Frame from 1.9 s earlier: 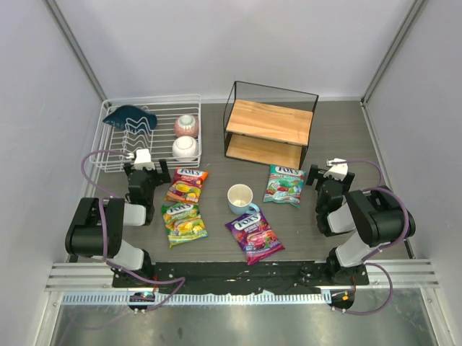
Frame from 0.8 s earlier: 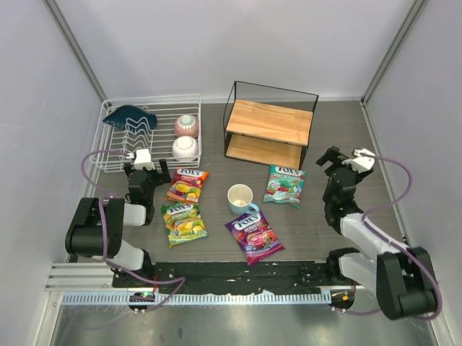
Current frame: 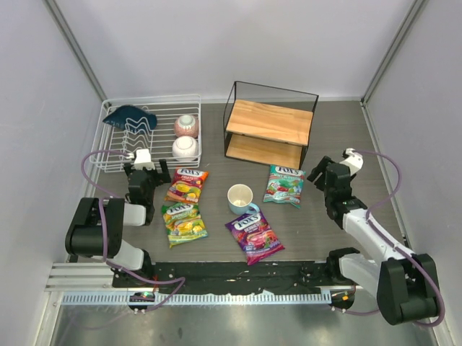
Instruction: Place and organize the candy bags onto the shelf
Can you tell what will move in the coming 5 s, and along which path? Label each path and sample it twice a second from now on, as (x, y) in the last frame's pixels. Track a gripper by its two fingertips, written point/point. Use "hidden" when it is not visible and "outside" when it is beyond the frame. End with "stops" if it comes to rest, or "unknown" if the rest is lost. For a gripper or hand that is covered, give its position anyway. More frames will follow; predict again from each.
teal mint candy bag: (284, 185) (284, 185) (284, 185) (283, 185) (284, 186) (290, 193) (293, 195) (296, 175) (290, 144) (273, 113) (264, 109)
robot's left gripper: (141, 168)/(165, 165) (141, 168)/(165, 165) (141, 168)/(165, 165) (141, 168)/(165, 165) (141, 168)/(165, 165) (135, 155)/(159, 148) (140, 158)/(162, 148) (161, 160)/(179, 152) (164, 161)/(180, 152) (157, 160)/(175, 151) (154, 159)/(174, 152)
robot's right gripper: (314, 171)/(330, 179) (300, 181)/(315, 188) (295, 181)/(308, 187) (294, 184)/(297, 185) (295, 184)/(295, 184) (299, 189)/(299, 189) (303, 190)/(303, 190) (307, 171)/(307, 171) (304, 135)/(304, 135) (279, 105)/(279, 105) (273, 98)/(273, 98)

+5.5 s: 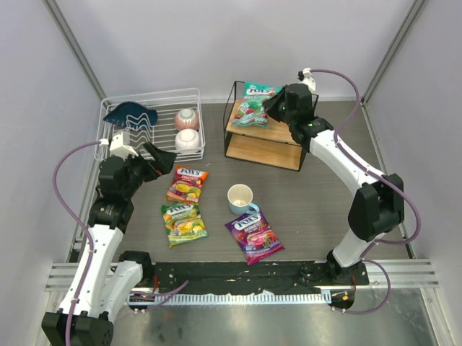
teal mint candy bag: (255, 105) (250, 107) (246, 110) (245, 114) stops
robot's right gripper: (265, 104)/(265, 104) (259, 106)/(259, 106) (255, 108)/(255, 108) (248, 107)/(258, 115) (256, 102)/(266, 108) (258, 99)/(258, 99) (255, 113)/(255, 113) (256, 108)/(256, 108) (272, 137)/(278, 137) (278, 202)/(289, 203) (270, 224)/(281, 225)

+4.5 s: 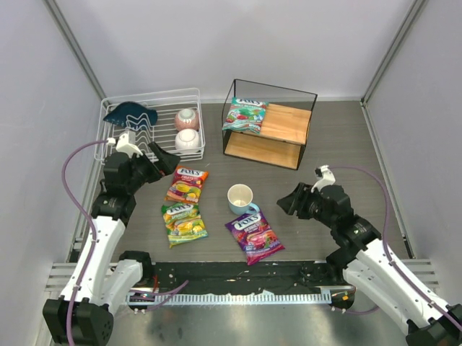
purple berries candy bag: (255, 236) (255, 236) (255, 236) (254, 236) (252, 237) (260, 236) (287, 230) (291, 204) (288, 172) (268, 170) (250, 184)
robot's right gripper: (278, 202)/(289, 204) (270, 224)/(281, 226) (266, 228)/(277, 229) (260, 231)/(271, 232) (265, 236)/(267, 236) (270, 235)/(270, 235) (288, 226)/(288, 226) (302, 204)/(302, 204) (291, 161)/(291, 161) (290, 106)/(290, 106) (287, 98)/(287, 98)

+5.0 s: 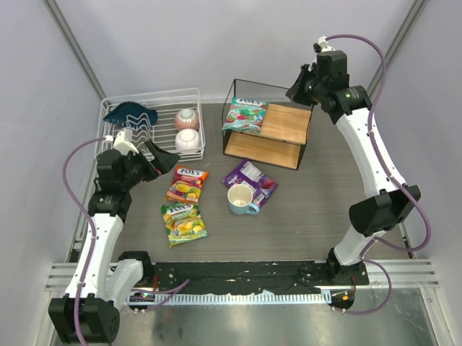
purple berries candy bag: (250, 184) (250, 184) (250, 184) (250, 184) (249, 184) (253, 185) (287, 194) (320, 201) (306, 210) (294, 220) (285, 235)
robot's right gripper: (288, 95)/(288, 95) (279, 150)/(289, 148) (274, 196)/(287, 199) (274, 185)/(283, 193) (274, 182)/(281, 189) (275, 185)/(275, 185) (296, 176)/(296, 176) (327, 184)/(327, 184) (309, 189)/(309, 189) (283, 206)/(283, 206) (264, 232)/(272, 229)

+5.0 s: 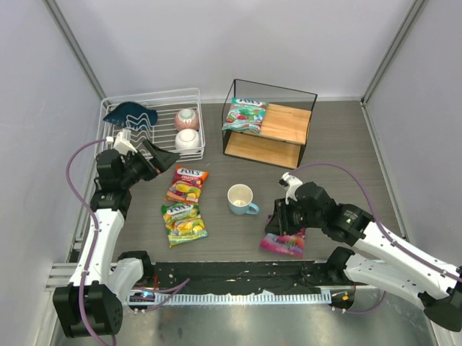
purple berries candy bag: (285, 235) (284, 239) (284, 239) (284, 239) (284, 239) (284, 239) (284, 239) (282, 234) (276, 224) (264, 214) (255, 207)
light blue mug: (241, 199) (241, 199) (241, 199) (241, 199) (241, 199) (241, 199) (241, 199) (241, 199) (240, 199) (235, 197) (230, 195)
robot's right gripper: (266, 229)/(271, 228) (280, 217)/(292, 222) (292, 224)/(305, 235) (296, 228)/(308, 239) (293, 225)/(302, 232) (276, 233)/(287, 235) (278, 248)/(292, 250) (278, 247)/(293, 250) (272, 234)/(288, 234) (260, 222)/(274, 220) (249, 216)/(263, 213)

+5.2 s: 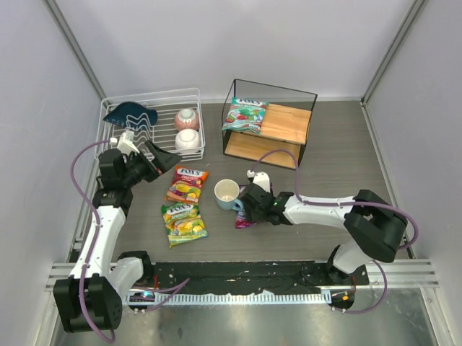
purple berries candy bag: (254, 206) (261, 210) (261, 210) (260, 210) (257, 211) (256, 211) (256, 212) (257, 212) (266, 204) (278, 187) (281, 142)
robot's right gripper: (250, 216)/(264, 213) (260, 211)/(280, 209) (271, 210)/(290, 214) (265, 205)/(279, 209) (271, 208)/(275, 209) (268, 206)/(281, 210) (259, 202)/(271, 205) (263, 205)/(263, 205) (273, 193)/(273, 193) (284, 181)/(284, 181) (287, 131)/(287, 131)

